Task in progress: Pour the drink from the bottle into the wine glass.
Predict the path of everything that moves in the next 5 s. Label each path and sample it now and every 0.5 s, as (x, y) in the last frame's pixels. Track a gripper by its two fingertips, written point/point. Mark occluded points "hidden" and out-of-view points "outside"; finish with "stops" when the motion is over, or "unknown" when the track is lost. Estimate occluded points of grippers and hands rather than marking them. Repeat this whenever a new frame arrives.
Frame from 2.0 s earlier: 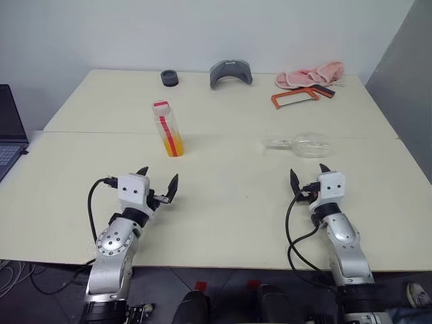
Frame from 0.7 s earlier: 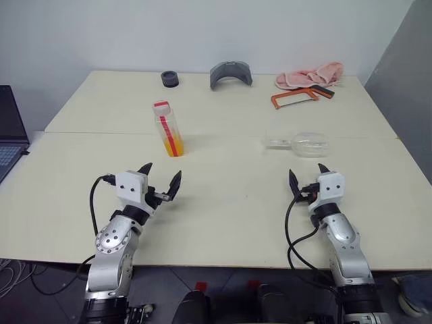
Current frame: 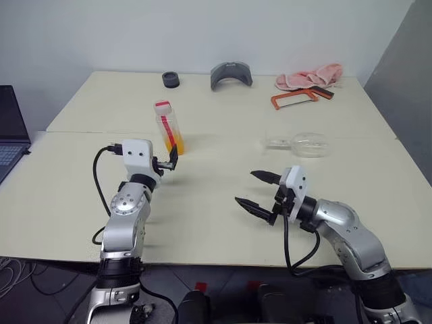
clear bottle with red stripe: (169, 131) (169, 131) (169, 131) (171, 129) (171, 129) (171, 129) (171, 129) (194, 145) (240, 179) (246, 180) (244, 180)
white bottle cap with red stripe: (163, 107) (164, 105) (164, 105) (164, 103) (164, 103) (164, 103) (166, 103) (188, 122) (242, 156) (250, 161) (249, 160)
left gripper: (144, 142)/(175, 143) (155, 128)/(188, 129) (153, 119)/(186, 119) (149, 117)/(182, 115) (151, 113)/(183, 113) (152, 110)/(184, 109) (157, 111)/(178, 110) (184, 127)/(203, 131) (247, 164)/(257, 176) (254, 167)/(263, 182) (253, 165)/(262, 180)
right gripper: (235, 198)/(250, 172) (232, 186)/(248, 161) (229, 178)/(245, 153) (221, 171)/(236, 146) (221, 171)/(236, 146) (222, 171)/(237, 147) (222, 171)/(238, 147) (233, 168)/(250, 142) (242, 163)/(261, 134) (229, 169)/(246, 140) (234, 161)/(244, 146)

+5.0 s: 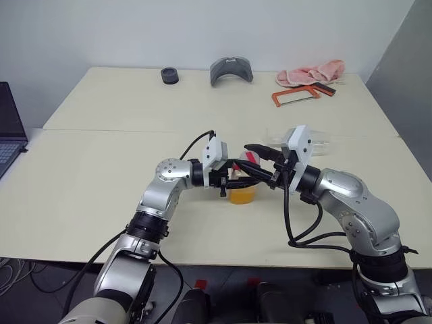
clear bottle with red stripe: (244, 180) (246, 185) (249, 176) (251, 174) (251, 173) (250, 184) (249, 172) (251, 167) (251, 167) (246, 173) (246, 177)
white bottle cap with red stripe: (249, 160) (253, 168) (253, 155) (254, 152) (254, 153) (257, 163) (254, 149) (257, 146) (256, 148) (247, 155) (250, 156)
left gripper: (253, 165)/(262, 180) (256, 172)/(265, 190) (257, 161)/(268, 175) (257, 159)/(269, 172) (257, 159)/(268, 172) (259, 169)/(268, 187) (257, 156)/(267, 170) (257, 152)/(269, 165) (257, 153)/(269, 166) (254, 161)/(263, 176) (255, 165)/(263, 181)
right gripper: (234, 161)/(244, 146) (243, 180)/(240, 159) (252, 162)/(264, 130) (234, 152)/(259, 131) (240, 151)/(253, 139) (246, 172)/(247, 153) (261, 159)/(275, 130) (237, 150)/(266, 134) (242, 148)/(263, 137) (236, 163)/(243, 144) (243, 173)/(252, 145)

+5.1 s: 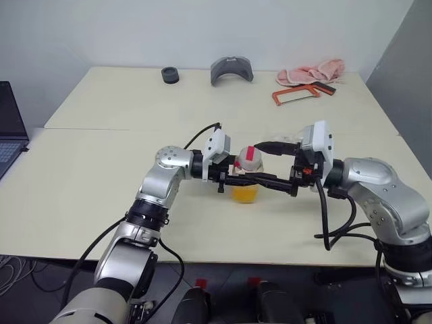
right gripper: (244, 175)/(254, 145) (236, 160)/(252, 135) (244, 164)/(260, 139) (249, 166)/(263, 141) (250, 166)/(265, 141) (251, 167)/(266, 142) (250, 167)/(264, 142) (245, 166)/(260, 140) (241, 165)/(255, 139) (241, 161)/(256, 136) (244, 165)/(258, 139)

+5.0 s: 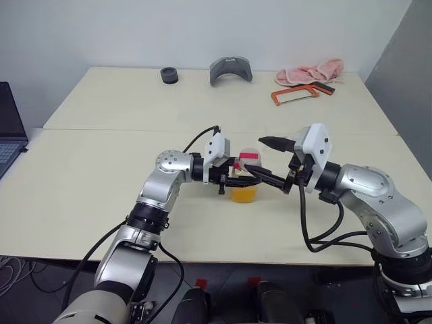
clear bottle with red stripe: (246, 178) (246, 178) (246, 178) (246, 178) (244, 177) (229, 167) (196, 140) (163, 132) (157, 129) stops
white bottle cap with red stripe: (250, 158) (250, 158) (250, 157) (251, 155) (270, 159) (331, 193) (331, 199) (335, 200) (333, 200) stops
left gripper: (254, 164)/(263, 181) (254, 164)/(263, 181) (254, 164)/(263, 181) (254, 164)/(263, 181) (252, 163)/(260, 181) (236, 153)/(246, 167) (193, 126)/(211, 133) (155, 116)/(174, 119) (146, 116)/(168, 118) (143, 130)/(173, 134) (144, 149)/(175, 154)
right gripper: (244, 165)/(258, 139) (244, 168)/(258, 144) (242, 165)/(253, 145) (241, 161)/(249, 144) (260, 163)/(269, 148) (320, 191)/(335, 182) (294, 189)/(314, 167) (207, 171)/(222, 145) (199, 173)/(214, 147) (203, 178)/(219, 153) (219, 192)/(236, 170)

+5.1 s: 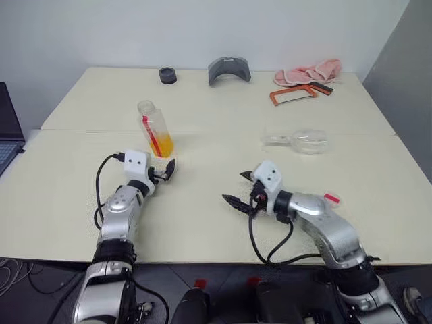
clear wine glass: (298, 141) (298, 141) (293, 140) (282, 138) (269, 136) (255, 133) (237, 136) (217, 138) (219, 138) (222, 137) (224, 137)
left gripper: (144, 153)/(175, 158) (175, 174)/(195, 188) (196, 177)/(211, 197) (197, 174)/(212, 194) (194, 169)/(210, 189) (190, 165)/(207, 184) (181, 161)/(199, 181) (170, 157)/(189, 178) (158, 158)/(180, 174) (145, 159)/(170, 171) (132, 154)/(160, 164)
right gripper: (222, 195)/(240, 173) (256, 159)/(287, 150) (271, 132)/(306, 127) (266, 129)/(293, 126) (256, 135)/(273, 132) (246, 141)/(252, 139) (229, 146)/(237, 143) (210, 151)/(222, 146) (215, 168)/(232, 152) (224, 185)/(238, 161) (229, 199)/(241, 168)

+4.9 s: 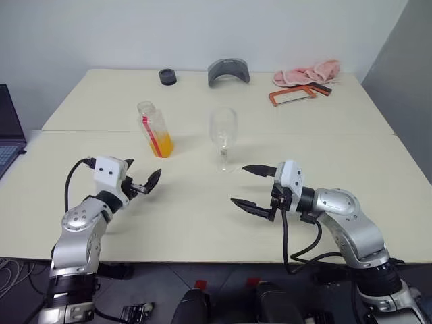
clear bottle with red stripe: (155, 130) (158, 129) (158, 129) (159, 129) (165, 122) (186, 97) (193, 91) (197, 84) (198, 82) (197, 76) (196, 73)
left gripper: (134, 159)/(161, 169) (132, 139)/(159, 149) (139, 129)/(165, 140) (146, 126)/(169, 135) (155, 116)/(174, 124) (181, 87)/(198, 102) (195, 79)/(199, 99) (198, 75)/(198, 96) (200, 73)/(199, 94) (199, 67)/(199, 89) (199, 63)/(198, 86)
right gripper: (230, 198)/(242, 168) (223, 198)/(234, 165) (219, 186)/(233, 153) (219, 173)/(236, 143) (222, 168)/(240, 140) (233, 150)/(256, 126) (242, 149)/(264, 127) (246, 149)/(269, 127) (245, 150)/(267, 128) (242, 152)/(264, 131) (240, 153)/(261, 132)

